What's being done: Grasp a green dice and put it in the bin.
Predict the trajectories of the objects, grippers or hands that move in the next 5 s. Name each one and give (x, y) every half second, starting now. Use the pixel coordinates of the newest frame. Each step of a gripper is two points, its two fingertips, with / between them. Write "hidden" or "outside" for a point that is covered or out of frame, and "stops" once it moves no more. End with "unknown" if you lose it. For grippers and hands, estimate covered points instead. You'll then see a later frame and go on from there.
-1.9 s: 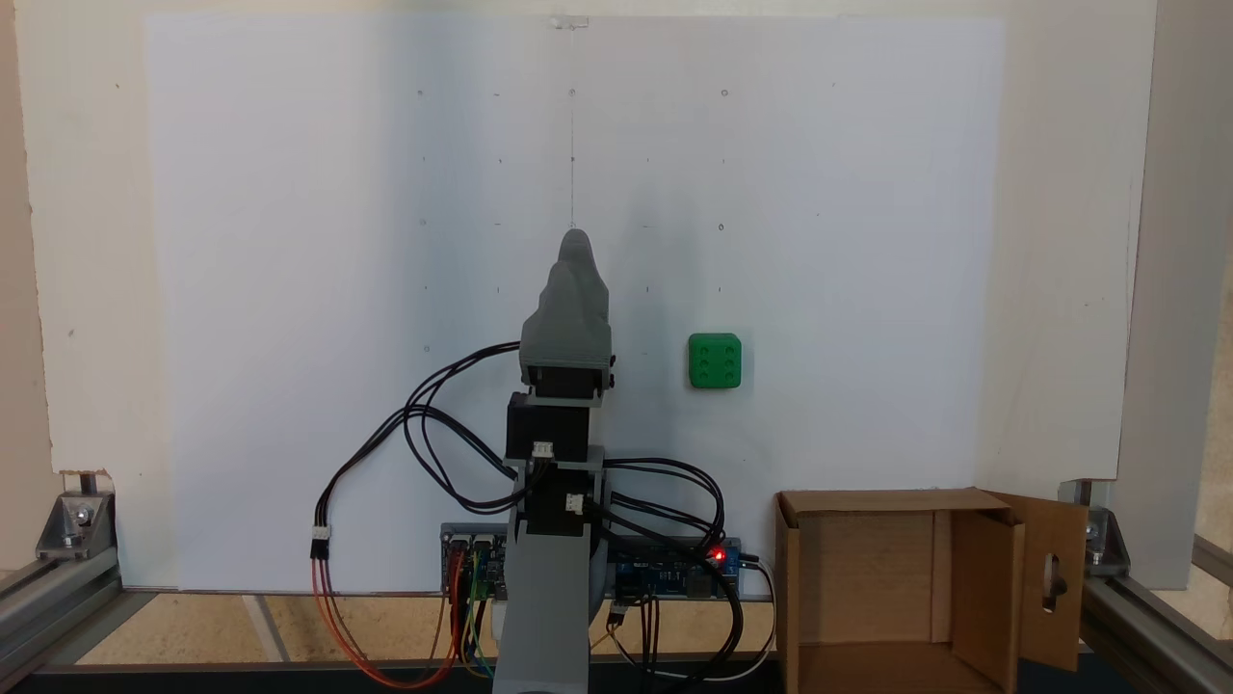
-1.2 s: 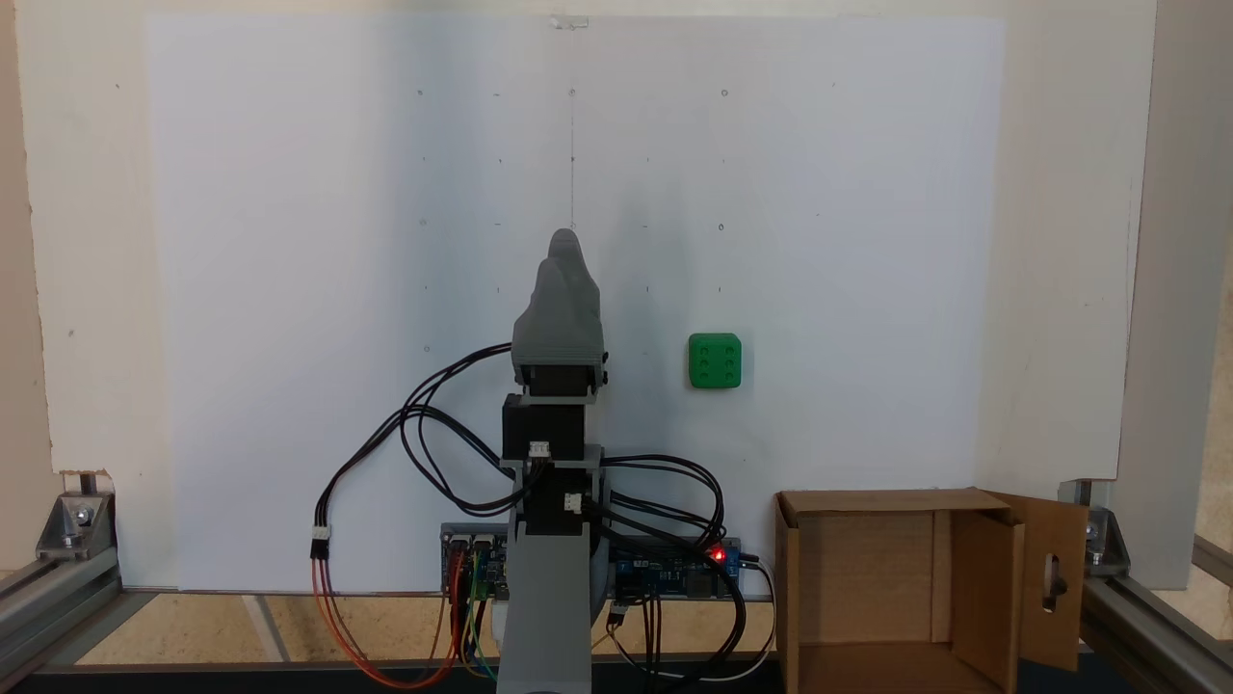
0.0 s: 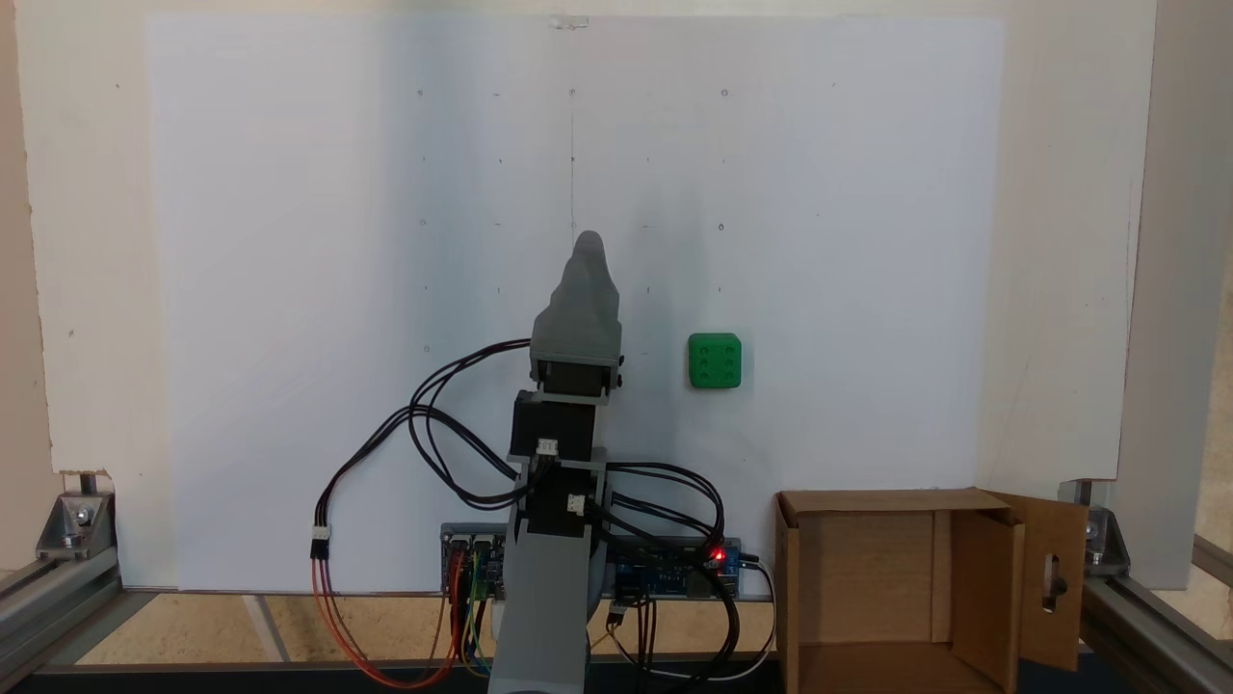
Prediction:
grey robot gripper: (584, 256)/(589, 235) (586, 256)/(591, 235) (593, 221)/(595, 221) (609, 206)/(606, 225) (656, 270)/(653, 300) (697, 322)/(694, 359) (721, 334)/(715, 376) (707, 330)/(707, 380) (709, 321)/(711, 388) (719, 310)/(719, 389) (723, 309)/(721, 389)

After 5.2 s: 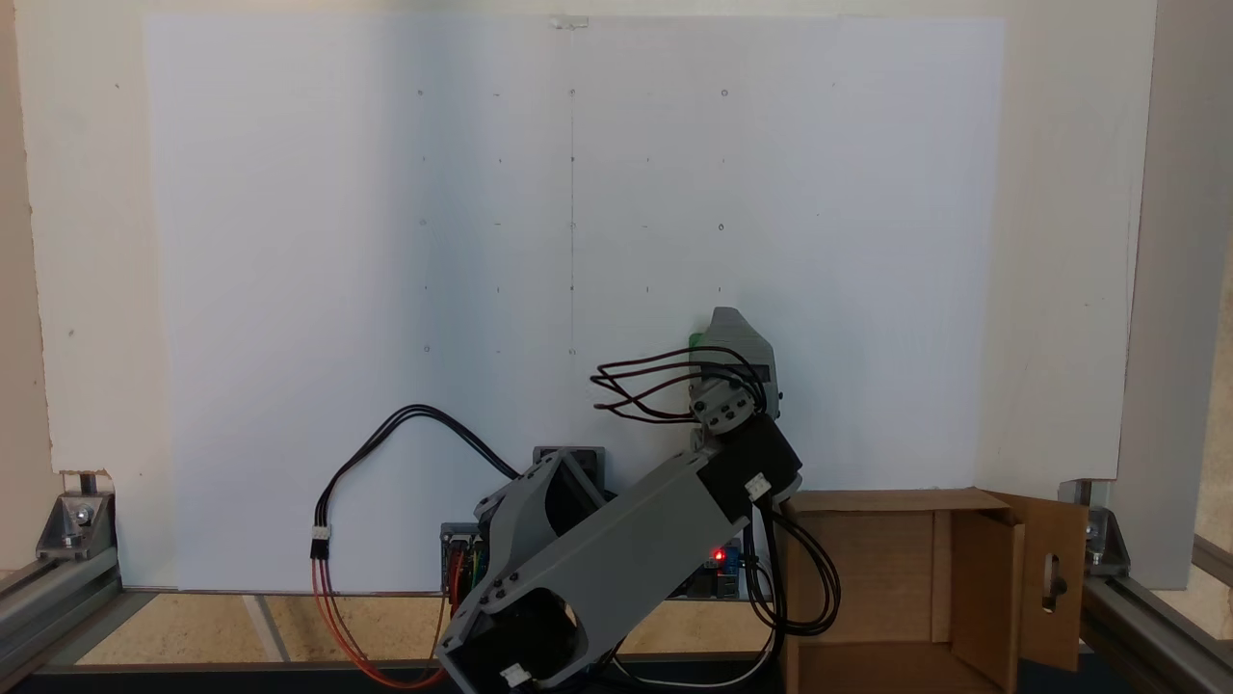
green dice: (715, 360) (715, 360) (715, 360) (715, 360) hidden hidden hidden hidden (844, 451) (898, 563) (911, 607)
grey robot gripper: (724, 308)/(722, 389) (724, 305)/(721, 387) (722, 303)/(719, 387) (727, 301)/(722, 387) (728, 311)/(722, 387) (723, 327)/(719, 387) (729, 332)/(722, 383) (751, 318)/(736, 370) (869, 438)/(821, 467) (929, 566)/(872, 567) (984, 560)/(907, 558)

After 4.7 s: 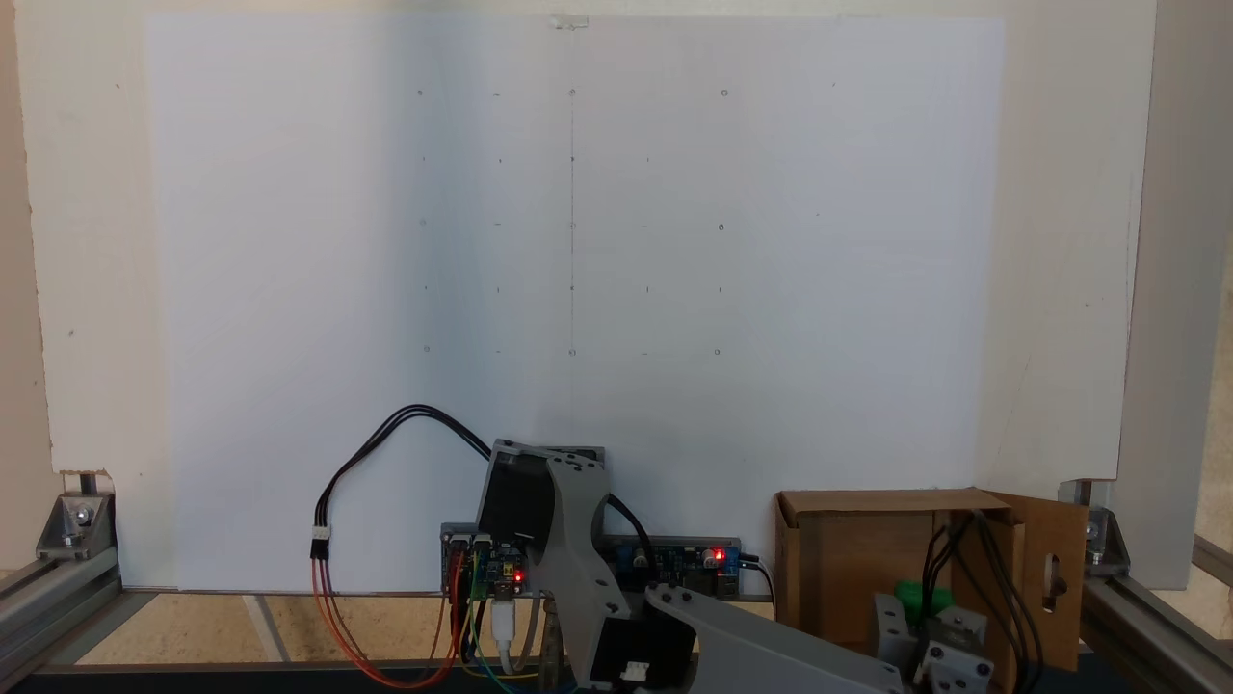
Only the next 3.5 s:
green dice: (919, 607) (906, 606) (894, 605) stops
grey robot gripper: (954, 617)/(892, 607) (1005, 521)/(917, 524) (1056, 426)/(942, 441) (723, 275)/(683, 291) (544, 180)/(547, 197) (567, 210)/(569, 221) (564, 248)/(567, 236) (562, 258)/(566, 233)

